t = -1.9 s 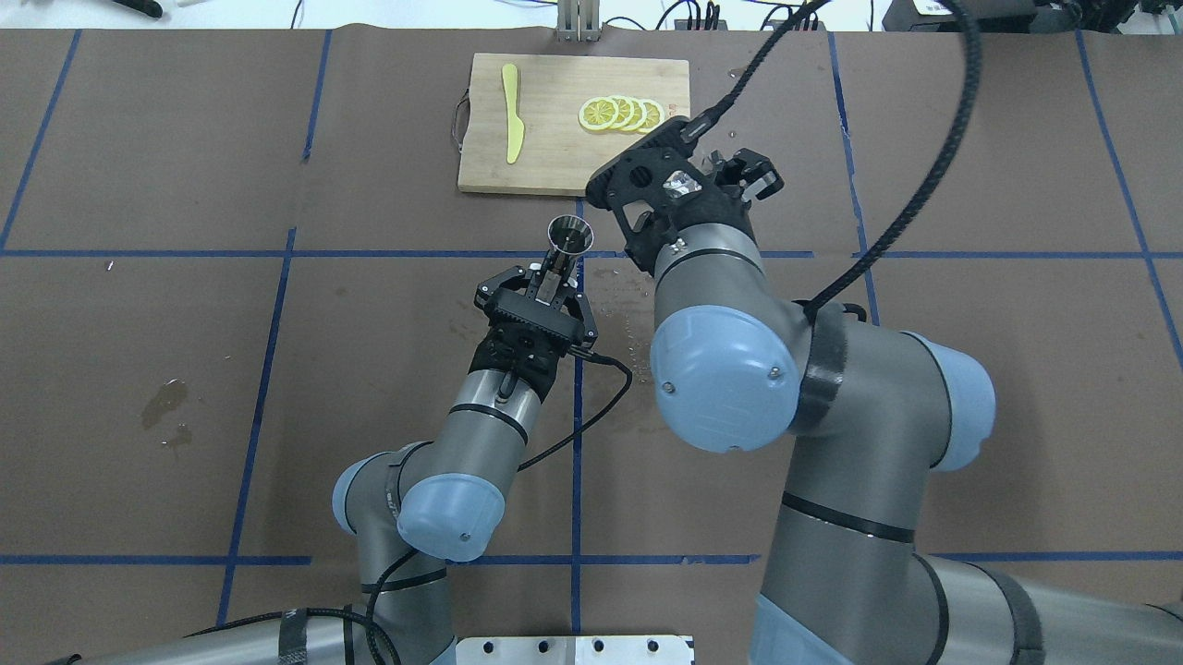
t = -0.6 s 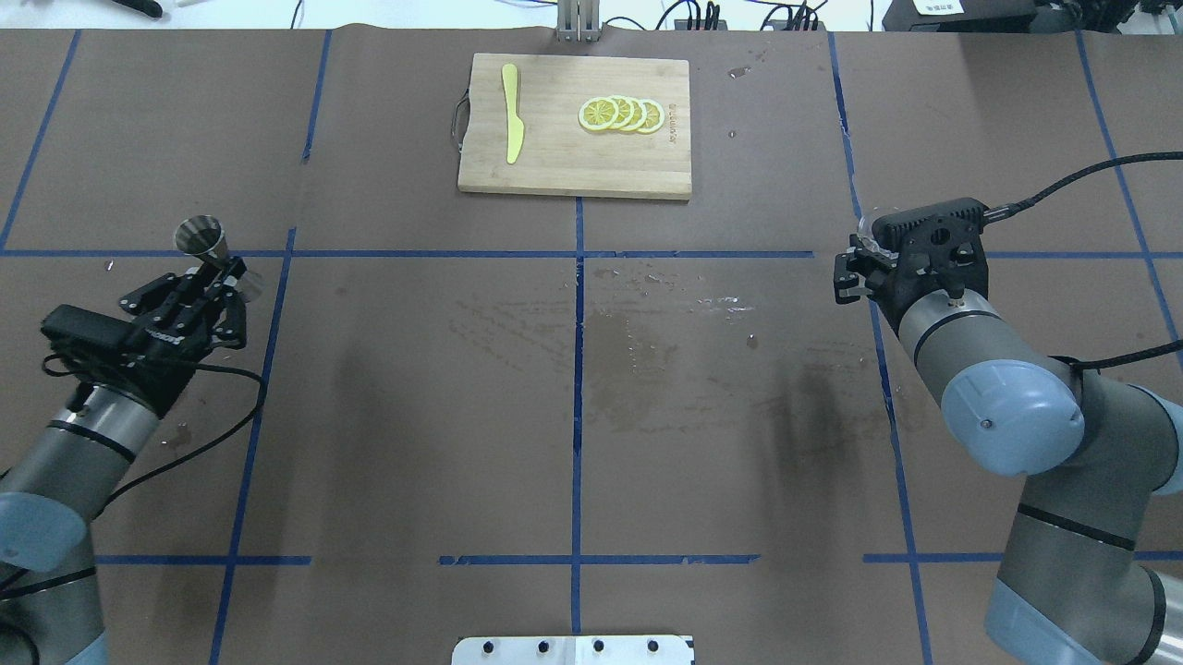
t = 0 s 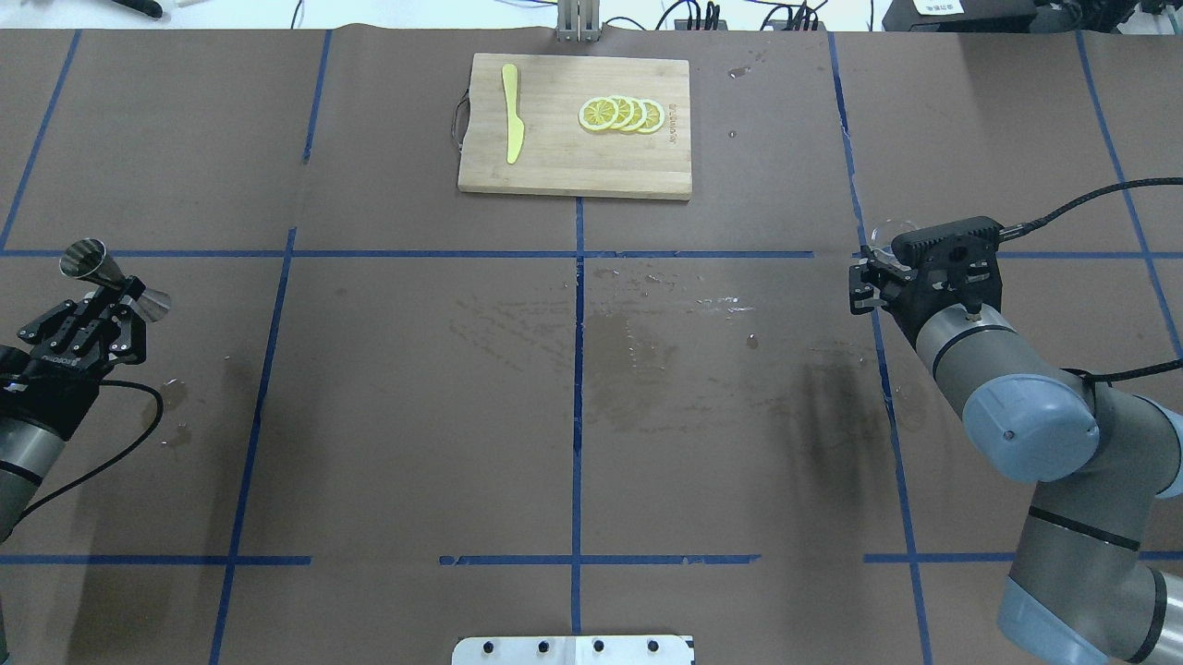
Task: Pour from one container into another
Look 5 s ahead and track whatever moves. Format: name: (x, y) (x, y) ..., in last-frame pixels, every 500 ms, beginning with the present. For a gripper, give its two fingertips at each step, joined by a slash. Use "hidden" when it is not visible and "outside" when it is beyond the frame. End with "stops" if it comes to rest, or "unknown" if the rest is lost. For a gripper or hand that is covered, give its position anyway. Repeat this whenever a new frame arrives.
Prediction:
metal jigger: (116, 283) (139, 302) (154, 317) (161, 327) (165, 332) (168, 339) stops
small clear glass cup: (889, 246) (887, 246) (885, 246) (885, 246) (883, 244) (880, 242) (877, 240) (874, 238) (874, 241) (871, 251) (899, 289)
robot's left gripper: (126, 276)/(141, 279) (149, 298)/(163, 299) (165, 315)/(179, 317) (169, 322)/(183, 324) (172, 326)/(187, 328) (175, 331)/(190, 333) (170, 332)/(196, 336) (147, 336)/(211, 346) (146, 359)/(207, 376) (87, 402)/(148, 431) outside/(35, 428)
robot's right gripper: (867, 253)/(908, 244) (864, 253)/(905, 243) (863, 253)/(904, 244) (863, 253)/(904, 243) (860, 251)/(901, 242) (855, 249)/(897, 240) (851, 247)/(893, 238) (849, 247)/(891, 237) (849, 249)/(891, 240) (847, 259)/(887, 253) (889, 280)/(928, 278)

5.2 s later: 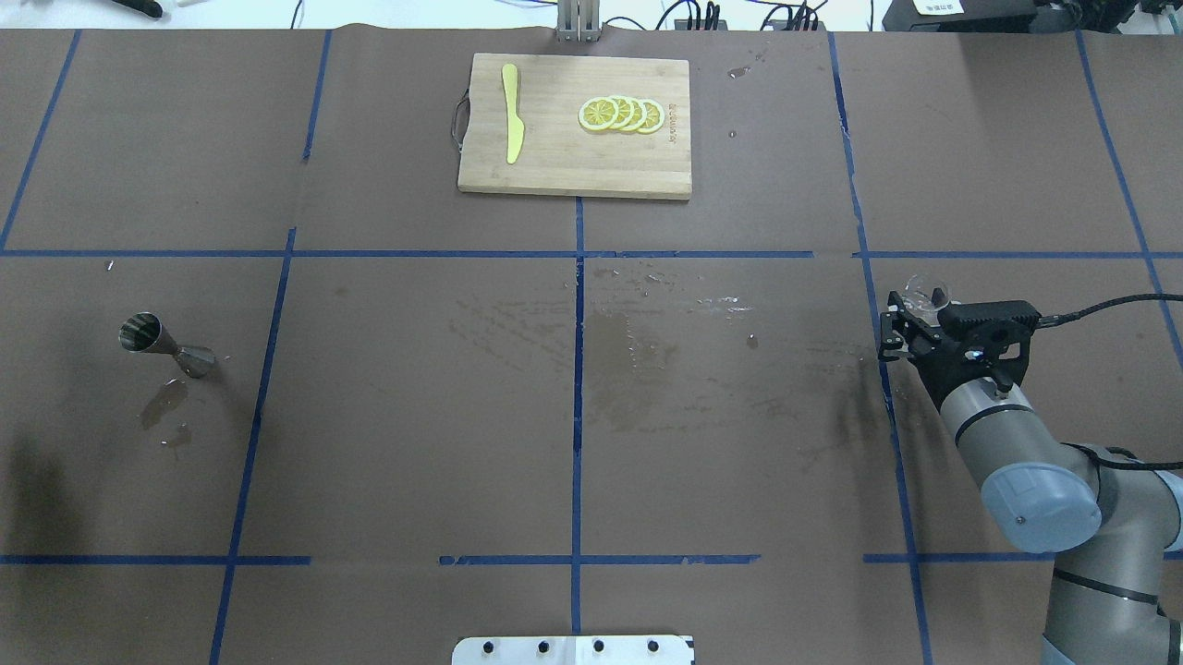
small clear glass cup: (913, 308) (911, 338) (911, 350) stops
robot's right gripper: (894, 297)/(932, 295) (888, 325)/(927, 323) (888, 341)/(930, 340) (882, 364)/(951, 363) (914, 402)/(985, 398) (981, 420)/(1055, 413) (1092, 358)/(1165, 345) outside outside outside outside

